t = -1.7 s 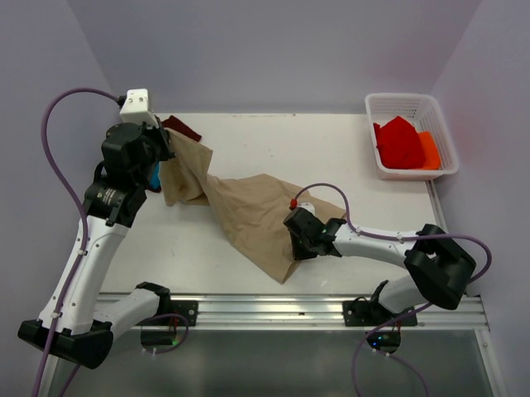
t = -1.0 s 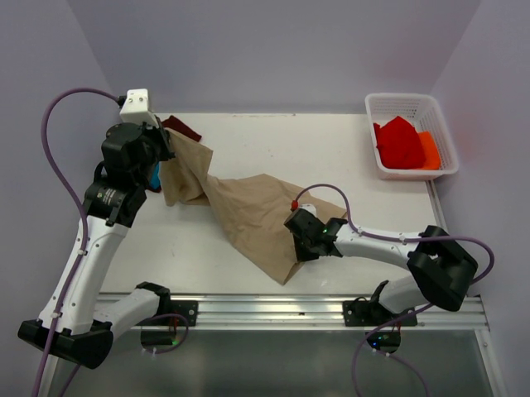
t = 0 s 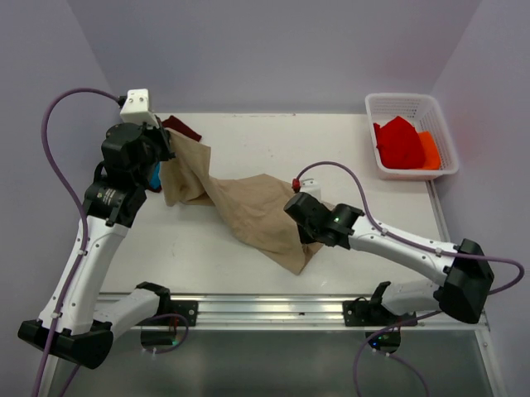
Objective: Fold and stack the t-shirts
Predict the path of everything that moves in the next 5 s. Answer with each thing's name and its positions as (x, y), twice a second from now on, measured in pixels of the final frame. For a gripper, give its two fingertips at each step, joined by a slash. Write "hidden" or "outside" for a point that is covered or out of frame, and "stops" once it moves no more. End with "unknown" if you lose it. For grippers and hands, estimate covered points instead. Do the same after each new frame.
tan t-shirt: (246, 203) (247, 203) (248, 203) (248, 203) (246, 203) (251, 183) (249, 161) (259, 167) (259, 150) (241, 109) (257, 171)
robot's left gripper: (168, 131)/(168, 131) (167, 130)/(167, 130) (167, 130)/(167, 130) (167, 130)/(167, 130) (167, 130)/(167, 130) (168, 122)/(168, 122) (143, 97)/(143, 97) (128, 46)/(128, 46) (185, 49)/(185, 49) (90, 83)/(90, 83) (136, 44)/(136, 44)
robot's right gripper: (306, 232)/(306, 232) (298, 249)/(298, 249) (294, 250)/(299, 248) (296, 249)/(296, 249) (293, 237)/(293, 237) (316, 149)/(316, 149) (351, 113)/(351, 113) (419, 69)/(419, 69) (349, 60)/(349, 60) (417, 88)/(417, 88) (397, 72)/(397, 72)

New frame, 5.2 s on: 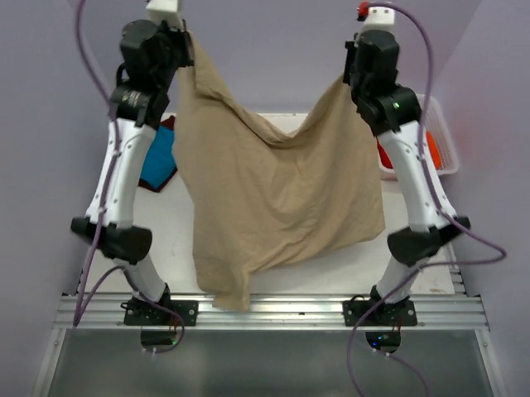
tan t-shirt: (275, 180) (267, 123) (271, 186) (273, 195) (270, 201) (266, 209) stops
robot's left gripper: (185, 33)/(185, 33) (187, 76)/(187, 76) (195, 161)/(195, 161) (190, 194)/(190, 194) (194, 239)/(194, 239) (175, 213)/(198, 210) (226, 173)/(226, 173) (227, 177)/(228, 177) (210, 181)/(221, 184) (217, 198)/(224, 201) (220, 200)/(221, 200)
robot's right gripper: (360, 59)/(360, 59) (373, 100)/(373, 100) (353, 164)/(353, 164) (345, 202)/(345, 202) (348, 238)/(351, 237) (337, 221)/(363, 219) (338, 189)/(338, 189) (330, 191)/(330, 191) stops

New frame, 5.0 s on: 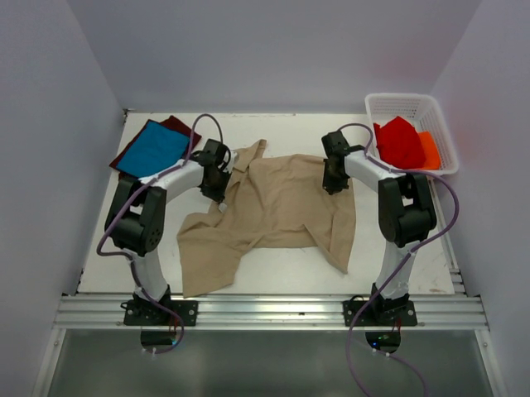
tan t-shirt: (265, 210) (265, 210) (265, 210) (263, 208) (256, 208) (248, 208) (254, 207) (268, 207) stops
robot's left gripper: (219, 200)/(222, 200) (223, 200)/(228, 202) (223, 205)/(223, 205) (190, 188)/(190, 188) (155, 199)/(158, 198) (171, 168)/(186, 164) (188, 171)/(202, 168) (212, 162)/(224, 160) (245, 147)/(247, 147) (244, 156)/(251, 158) (244, 153)/(244, 153)
robot's right gripper: (331, 192)/(331, 192) (331, 192)/(331, 192) (332, 192)/(332, 192) (332, 192)/(332, 192) (332, 192)/(332, 192) (328, 194)/(328, 194) (352, 196)/(352, 196) (367, 185)/(367, 185) (350, 178)/(350, 178) (345, 182)/(345, 182) (346, 184)/(346, 184)

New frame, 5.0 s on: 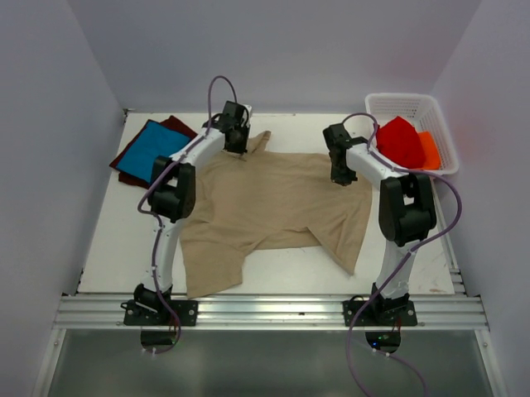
tan t-shirt: (268, 206) (266, 203) (266, 203) (266, 203) (268, 192) (270, 183) stops
folded blue t-shirt: (153, 151) (153, 151) (152, 153) (152, 153) (152, 153) (152, 153) (153, 154) (153, 154) (151, 154) (141, 154) (123, 156)
folded maroon t-shirt: (156, 152) (156, 152) (156, 155) (156, 155) (156, 155) (156, 155) (156, 155) (155, 155) (153, 155) (143, 154) (130, 156)
robot's left gripper: (243, 151)/(243, 151) (220, 112)/(233, 112) (196, 139)/(219, 133) (230, 149)/(230, 149) (226, 160)/(226, 160) (233, 142)/(233, 142) (205, 113)/(224, 112) (197, 165)/(197, 165) (188, 165)/(188, 165) (170, 148)/(170, 148) (157, 151)/(158, 151)
robot's right gripper: (346, 184)/(346, 184) (345, 184)/(345, 184) (343, 191)/(343, 191) (339, 187)/(339, 187) (340, 179)/(340, 179) (338, 162)/(338, 162) (335, 165)/(335, 165) (328, 161)/(328, 161) (333, 170)/(333, 170) (334, 177)/(334, 177) (333, 179)/(333, 179)

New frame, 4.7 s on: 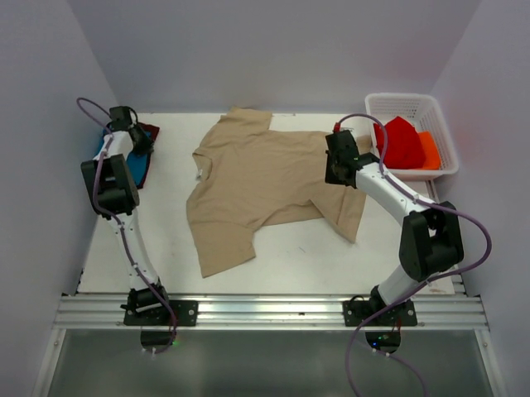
robot's left gripper: (152, 149)/(152, 149) (179, 157)/(194, 148) (195, 224)/(210, 221) (199, 254)/(210, 248) (205, 254)/(217, 250) (211, 251)/(224, 248) (216, 256)/(228, 254) (216, 254)/(227, 252) (212, 246)/(225, 244) stops
robot's right gripper: (334, 178)/(334, 178) (325, 180)/(344, 181) (341, 201)/(363, 205) (339, 213)/(361, 218) (344, 227)/(347, 228) (344, 235)/(354, 239) (352, 236)/(352, 236) (352, 239)/(352, 239) (359, 243)/(361, 243) (374, 245)/(375, 245) (355, 219)/(355, 219)

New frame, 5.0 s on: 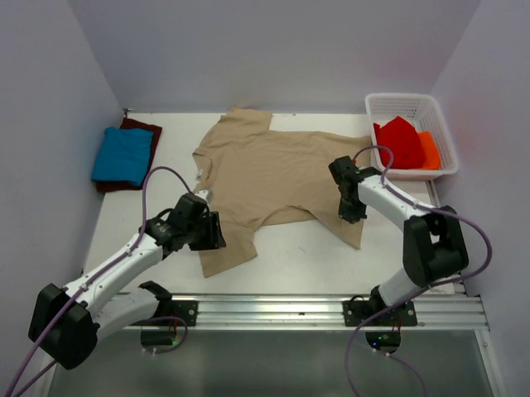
tan t-shirt: (271, 182) (272, 183) (278, 190) (280, 192) (280, 192) (280, 192) (280, 192) (280, 190) (280, 187) (274, 193) (270, 196)
robot's left gripper: (213, 245)/(225, 244) (213, 243)/(225, 242) (215, 251)/(227, 250) (211, 254)/(226, 252) (209, 284)/(226, 282) (203, 277)/(220, 276) (218, 275)/(218, 275) (217, 257)/(217, 257) (205, 244)/(205, 244) (189, 247)/(189, 247) (190, 249)/(190, 249)
robot's right gripper: (353, 221)/(353, 221) (353, 231)/(353, 231) (374, 241)/(374, 241) (354, 218)/(357, 219) (344, 206)/(354, 208) (343, 210)/(353, 211) (353, 212)/(355, 213) (348, 236)/(371, 245) (359, 237)/(376, 250) (360, 240)/(377, 253) (351, 258)/(360, 264)

